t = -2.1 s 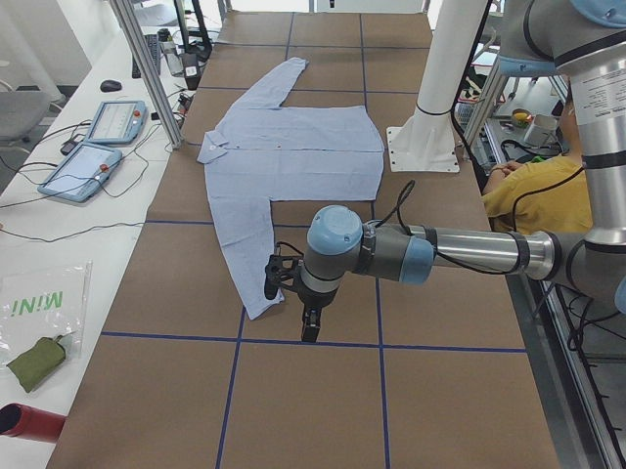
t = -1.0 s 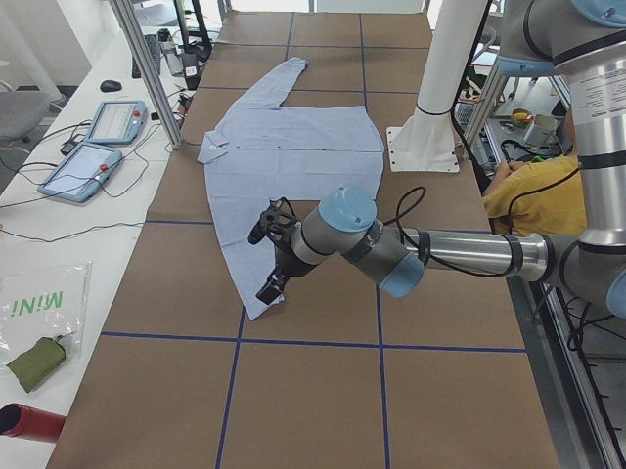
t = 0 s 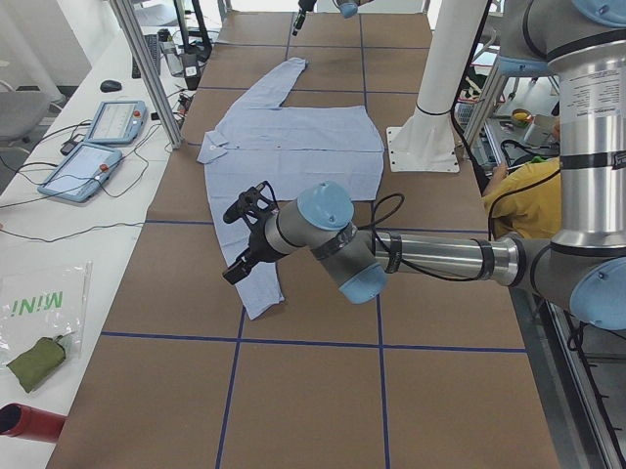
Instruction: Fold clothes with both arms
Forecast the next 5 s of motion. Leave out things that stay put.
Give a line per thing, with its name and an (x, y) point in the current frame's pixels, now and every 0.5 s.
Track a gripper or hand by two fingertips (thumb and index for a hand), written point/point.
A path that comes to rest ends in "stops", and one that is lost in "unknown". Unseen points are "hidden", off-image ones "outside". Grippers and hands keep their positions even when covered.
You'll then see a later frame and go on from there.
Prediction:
hand on the left: (506, 169)/(505, 161) (506, 169)/(505, 161) (506, 170)/(506, 162) (506, 172)/(510, 166) (507, 174)/(513, 168) (508, 174)/(514, 169) (508, 175)/(515, 169) (508, 175)/(514, 170) (506, 176)/(512, 171) stops
robot's right gripper: (295, 37)/(296, 29) (299, 50)/(303, 46) (303, 55)/(306, 52) (305, 61)/(307, 57) (305, 63)/(307, 60) (305, 64)/(307, 61) (306, 62)/(306, 62) (300, 55)/(300, 55) (274, 58)/(274, 58) (258, 83)/(258, 83) (252, 111)/(252, 111)

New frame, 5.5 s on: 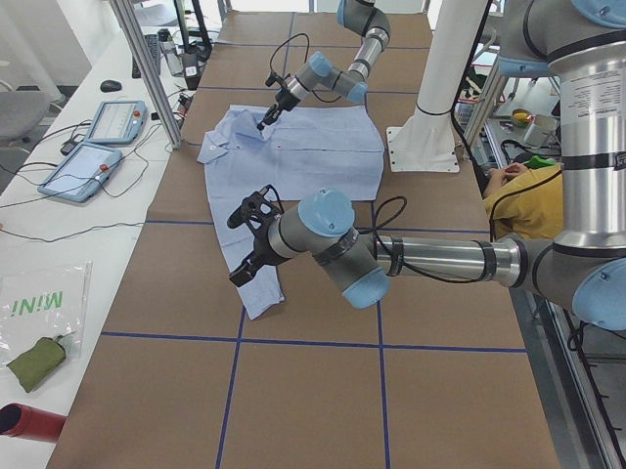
robot's left gripper: (233, 276)/(257, 250) (234, 278)/(257, 251) (234, 278)/(257, 251) (235, 282)/(258, 255) (234, 281)/(258, 255) (239, 283)/(263, 260) (243, 296)/(260, 269) (263, 304)/(270, 277) (271, 303)/(274, 280) (271, 303)/(274, 281) (273, 307)/(277, 285)
robot's right gripper: (259, 130)/(259, 130) (261, 140)/(261, 140) (262, 145)/(262, 145) (264, 146)/(269, 137) (251, 129)/(260, 116) (248, 82)/(254, 71) (268, 30)/(268, 22) (283, 11)/(282, 3) stops

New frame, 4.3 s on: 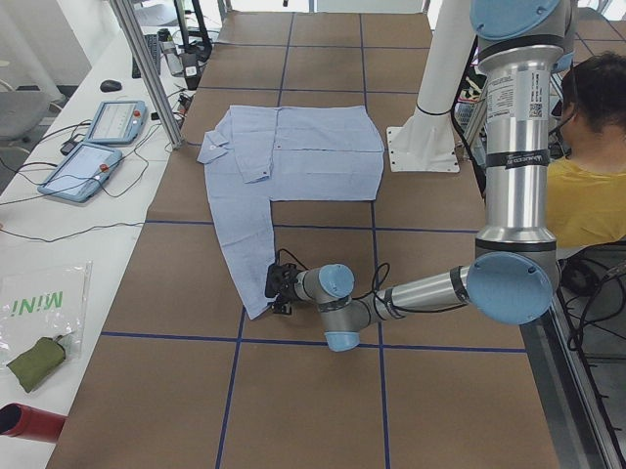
light blue shirt: (281, 175) (281, 175) (281, 175) (283, 171) (285, 167) (287, 162) (289, 159) (290, 157) stops
hand on the left: outside outside outside outside outside (497, 168)/(490, 159) (499, 170)/(494, 161) (501, 171)/(500, 164) stops
robot's left gripper: (270, 303)/(274, 280) (272, 306)/(275, 283) (273, 307)/(277, 285) (273, 295)/(274, 293) (267, 256)/(267, 255) (257, 182)/(258, 182) (268, 133)/(268, 133) (272, 111)/(273, 111) (284, 112)/(284, 112) (292, 113)/(297, 103) (294, 127)/(305, 110)
robot's right gripper: (285, 9)/(284, 1) (285, 8)/(284, 1) (285, 8)/(284, 1) (285, 8)/(284, 1) (285, 8)/(284, 1) (286, 9)/(285, 1) (286, 9)/(285, 2) (286, 9)/(285, 2) (286, 10)/(285, 2) (285, 9)/(285, 2) (286, 26)/(288, 21)

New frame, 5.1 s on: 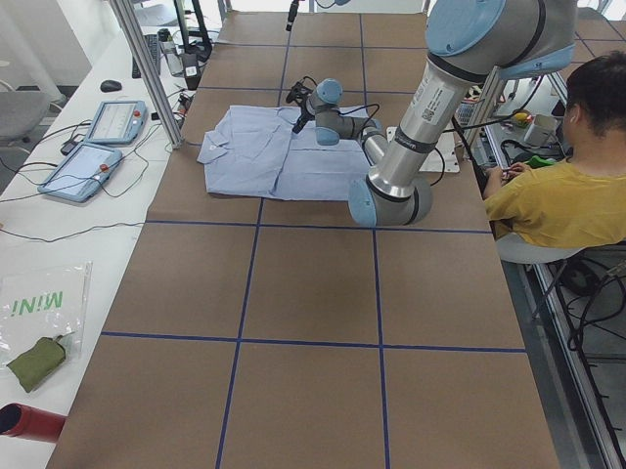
robot's left gripper: (295, 129)/(306, 113) (307, 147)/(319, 130) (329, 180)/(335, 161) (354, 197)/(356, 177) (364, 200)/(363, 185) (366, 201)/(366, 191) (370, 202)/(370, 192) (372, 201)/(372, 195) (373, 194)/(373, 194) (372, 189)/(372, 189) (369, 188)/(368, 188)
robot's right gripper: (288, 32)/(290, 26) (316, 66)/(319, 59) (336, 82)/(338, 74) (338, 83)/(340, 75) (338, 83)/(340, 76) (339, 84)/(341, 76) (339, 84)/(341, 76) (339, 84)/(341, 76) (340, 84)/(342, 76) (346, 83)/(347, 76) (357, 95)/(358, 89)

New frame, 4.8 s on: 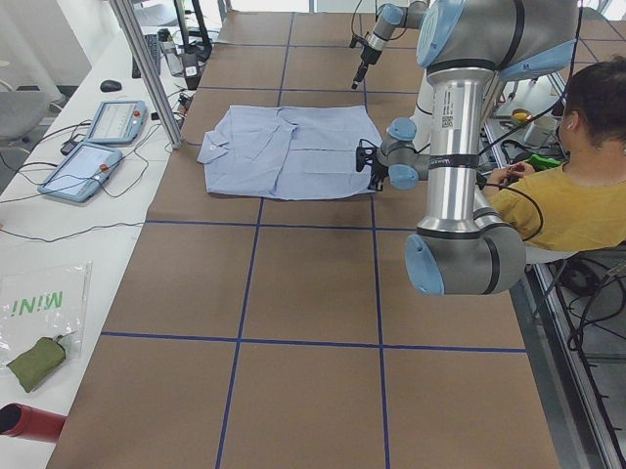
light blue shirt: (292, 152) (292, 152) (291, 152) (291, 152) (291, 150) (291, 144) (296, 140) (307, 139) (308, 140) (300, 143) (293, 146)
hand on the left: (505, 175)/(510, 169) (505, 175)/(510, 170) (505, 175)/(510, 169) (505, 174)/(510, 167) (505, 173)/(510, 166) (505, 173)/(510, 166) (506, 172)/(509, 165) (506, 169)/(508, 162) (503, 168)/(504, 161) (500, 169)/(498, 161) (496, 169)/(492, 160)
robot's left gripper: (370, 188)/(370, 188) (367, 187)/(367, 187) (366, 186)/(366, 186) (366, 186)/(366, 186) (366, 185)/(366, 184) (368, 171)/(368, 171) (387, 130)/(387, 130) (391, 122)/(391, 121) (347, 125)/(347, 125) (298, 126)/(298, 126) (268, 153)/(268, 153)
robot's right gripper: (353, 90)/(355, 83) (360, 101)/(360, 97) (360, 107)/(361, 104) (361, 109)/(362, 106) (362, 109)/(363, 108) (362, 104)/(362, 104) (371, 67)/(371, 67) (365, 52)/(365, 52) (334, 46)/(334, 46) (298, 56)/(298, 56) (279, 82)/(279, 81)

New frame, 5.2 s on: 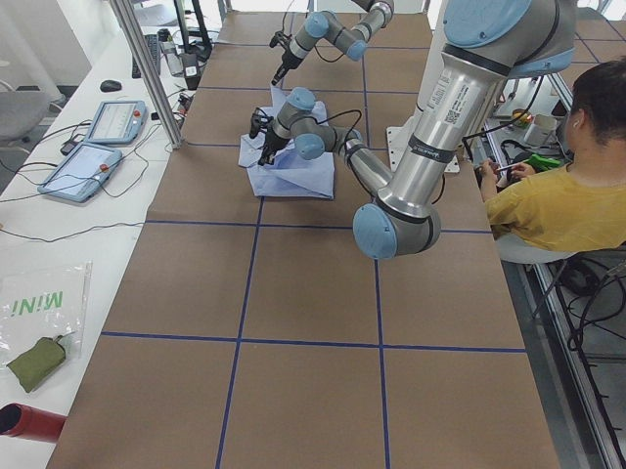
light blue shirt: (290, 148) (287, 149) (285, 149) (285, 149) (285, 150) (284, 151) (284, 151) (284, 151) (284, 151) (283, 152) (281, 157)
hand on the left: (494, 169)/(489, 160) (499, 170)/(497, 162) (504, 171)/(504, 163) (507, 173)/(510, 166) (510, 174)/(515, 168) (511, 171)/(517, 165) (514, 167)/(519, 161) (520, 159)/(525, 152) (528, 150)/(534, 141) (533, 143)/(540, 133) (529, 144)/(536, 135)
robot's left gripper: (261, 164)/(261, 164) (253, 173)/(253, 173) (251, 174)/(251, 174) (249, 181)/(249, 181) (250, 182)/(250, 181) (260, 178)/(269, 161) (296, 186)/(303, 166) (316, 199)/(321, 178) (323, 196)/(325, 185) (323, 198)/(325, 189) (322, 199)/(322, 199)
robot's right gripper: (273, 85)/(274, 85) (267, 88)/(267, 88) (259, 96)/(259, 96) (257, 95)/(257, 95) (258, 97)/(259, 95) (259, 97)/(263, 88) (266, 93)/(271, 83) stops

